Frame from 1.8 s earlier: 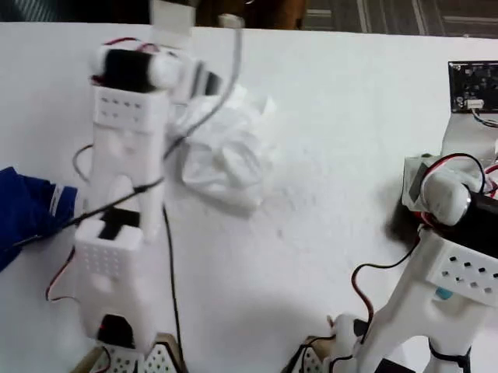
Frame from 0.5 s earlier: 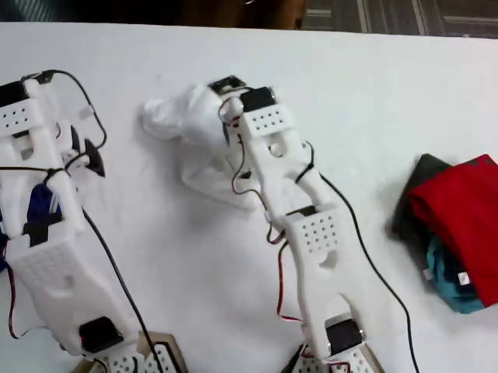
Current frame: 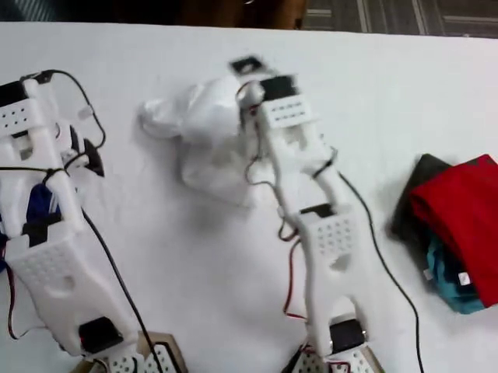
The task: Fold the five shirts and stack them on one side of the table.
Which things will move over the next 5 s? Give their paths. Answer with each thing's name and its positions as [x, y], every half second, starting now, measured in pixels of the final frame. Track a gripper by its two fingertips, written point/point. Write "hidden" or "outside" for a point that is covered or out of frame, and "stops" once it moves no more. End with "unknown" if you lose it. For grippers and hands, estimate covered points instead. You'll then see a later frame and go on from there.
white printed T-shirt: [219, 140] [301, 117] [271, 166] [254, 197] [303, 193] [325, 197] [329, 200] [332, 202] [311, 182] [285, 157] [259, 192]
left gripper: [104, 177]/[68, 173] [104, 177]/[68, 173] [104, 177]/[68, 173] [136, 191]/[101, 184] [183, 214]/[152, 205] [202, 243]/[175, 229] [216, 240]/[197, 230] [230, 229]/[220, 225] [199, 196]/[191, 194] [156, 156]/[151, 157] [140, 181]/[133, 181]
right gripper: [252, 141]/[260, 141] [315, 64]/[326, 61] [313, 90]/[329, 84] [320, 113]/[333, 109] [401, 126]/[411, 124] [438, 136]/[449, 134] [439, 140]/[450, 138] [435, 143]/[446, 142] [415, 136]/[426, 134] [391, 127]/[402, 125] [315, 208]/[324, 205]

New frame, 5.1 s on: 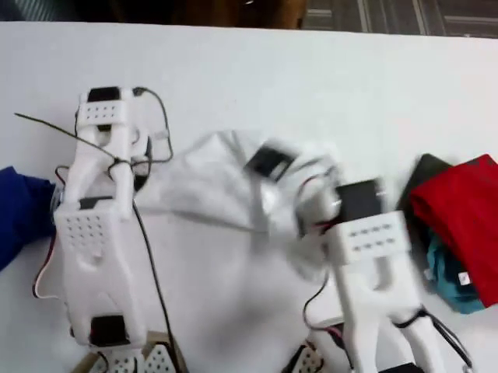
white printed T-shirt: [254, 202] [254, 204] [254, 204] [254, 204] [248, 206] [235, 211] [222, 216] [220, 220] [218, 224] stops
left gripper: [138, 190]/[131, 189] [138, 191]/[131, 190] [138, 191]/[131, 190] [138, 191]/[131, 190] [132, 185]/[125, 185] [117, 171]/[110, 170] [102, 156]/[96, 156] [102, 156]/[96, 156] [104, 162]/[98, 162] [111, 179]/[105, 178] [111, 179]/[105, 178]
right gripper: [296, 229]/[306, 225] [319, 207]/[334, 190] [270, 157]/[290, 149] [243, 146]/[261, 145] [228, 176]/[242, 177] [211, 224]/[222, 224] [194, 272]/[202, 272] [216, 262]/[230, 255] [251, 227]/[271, 217] [294, 154]/[318, 153] [274, 170]/[299, 171]

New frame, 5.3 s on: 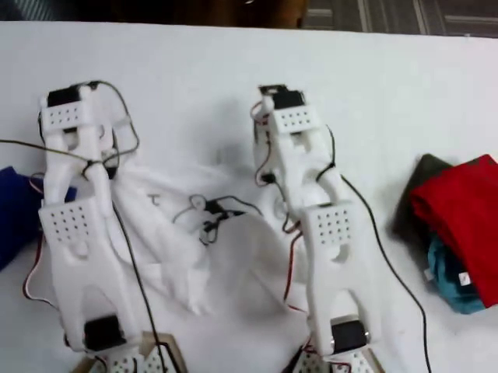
white printed T-shirt: [218, 225] [218, 232] [218, 228] [218, 228] [218, 228] [223, 212] [224, 173] [223, 129] [227, 171] [238, 232] [241, 251]
left gripper: [111, 179]/[105, 178] [111, 179]/[105, 178] [111, 179]/[105, 178] [111, 179]/[105, 178] [111, 179]/[105, 178] [111, 169]/[105, 169] [85, 112]/[75, 110] [51, 43]/[37, 39] [2, 101]/[0, 107] [1, 183]/[0, 191] [13, 208]/[11, 216]
right gripper: [267, 180]/[290, 179] [261, 204]/[269, 202] [260, 164]/[279, 162] [259, 177]/[278, 175] [261, 178]/[269, 176] [285, 116]/[293, 115] [340, 77]/[351, 78] [402, 42]/[416, 47] [472, 78]/[485, 80] [488, 203]/[493, 209] [472, 240]/[474, 247]

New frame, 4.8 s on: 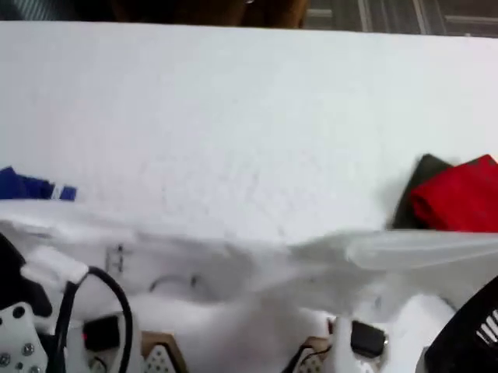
white printed T-shirt: [245, 268] [235, 224] [224, 180] [218, 154] [219, 180] [219, 199] [218, 207] [218, 210] stops
left gripper: [0, 232]/[0, 241] [32, 172]/[29, 179] [65, 113]/[57, 117] [97, 81]/[88, 82] [94, 118]/[85, 119] [92, 156]/[84, 156] [93, 195]/[85, 193] [93, 211]/[86, 208] [101, 207]/[84, 205] [123, 189]/[91, 189] [129, 169]/[104, 169]
right gripper: [496, 278]/[496, 286] [435, 183]/[439, 187] [373, 88]/[382, 89] [328, 51]/[338, 49] [312, 97]/[321, 95] [303, 148]/[311, 147] [303, 208]/[311, 207] [292, 248]/[301, 246] [281, 265]/[292, 259] [278, 249]/[294, 239] [280, 212]/[300, 203]

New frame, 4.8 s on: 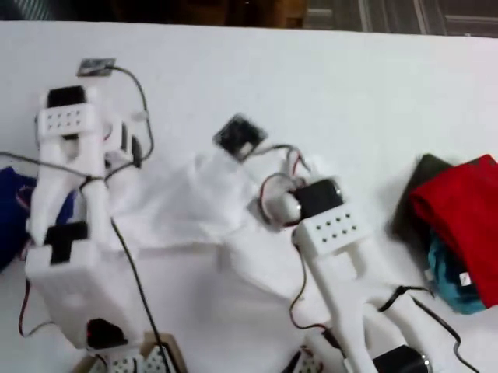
left gripper: [139, 167]/[105, 169] [114, 171]/[102, 168] [115, 162]/[108, 163] [115, 161]/[108, 162] [115, 161]/[108, 162] [115, 161]/[108, 162] [115, 161]/[108, 162] [115, 164]/[106, 164] [119, 181]/[102, 179] [123, 198]/[97, 193] [132, 216]/[101, 211]
right gripper: [273, 225]/[292, 214] [290, 191]/[311, 186] [281, 173]/[301, 171] [286, 162]/[303, 162] [293, 152]/[308, 151] [304, 141]/[320, 139] [319, 149]/[335, 145] [322, 180]/[337, 174] [325, 209]/[339, 202] [328, 238]/[342, 230] [325, 233]/[339, 225]

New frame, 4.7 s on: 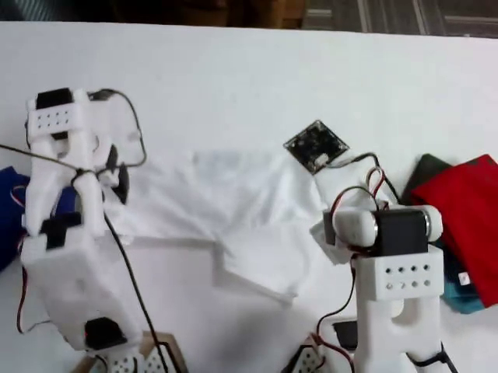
left gripper: [124, 204]/[95, 199] [137, 224]/[104, 218] [149, 244]/[114, 238] [136, 247]/[109, 242] [123, 250]/[105, 246] [110, 253]/[100, 249] [104, 252]/[96, 249] [109, 231]/[91, 230] [117, 236]/[98, 236] [123, 244]/[105, 245] [123, 244]/[106, 245]
right gripper: [329, 249]/[342, 241] [323, 222]/[336, 214] [317, 195]/[330, 186] [309, 182]/[322, 176] [301, 169]/[314, 166] [293, 155]/[306, 155] [301, 129]/[314, 129] [302, 146]/[315, 143] [301, 229]/[313, 222] [272, 280]/[282, 272] [248, 297]/[257, 289]

